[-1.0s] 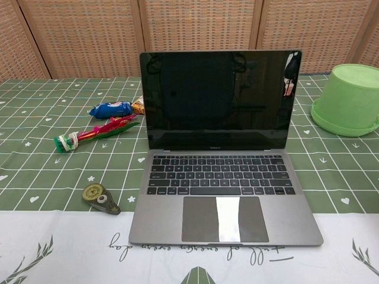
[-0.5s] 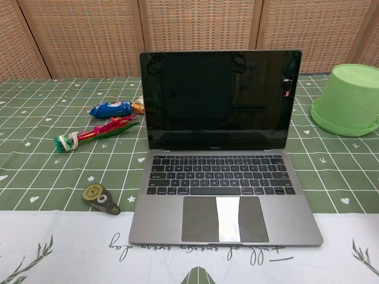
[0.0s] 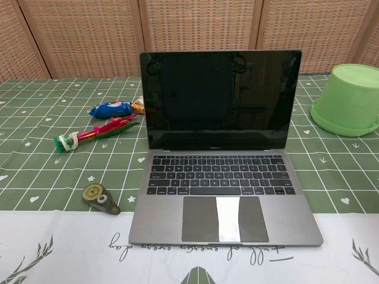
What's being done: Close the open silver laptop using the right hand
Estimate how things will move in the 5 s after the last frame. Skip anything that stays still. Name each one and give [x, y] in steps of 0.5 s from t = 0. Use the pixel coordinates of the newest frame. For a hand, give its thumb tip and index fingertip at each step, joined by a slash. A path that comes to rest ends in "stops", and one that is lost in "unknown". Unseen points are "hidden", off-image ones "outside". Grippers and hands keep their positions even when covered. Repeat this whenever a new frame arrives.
silver laptop: [223, 149] [223, 149] [223, 149] [223, 149] [222, 151] [223, 158] [222, 166] [221, 189] [220, 209] stops
black robot hand: outside [354, 90]/[358, 9] [321, 86]/[327, 33] [295, 84]/[300, 44] [282, 80]/[280, 50] [284, 67]/[280, 44] [282, 75]/[269, 56] [274, 109]/[250, 92] [267, 156]/[237, 134] [253, 218]/[223, 187] [250, 215]/[223, 182]

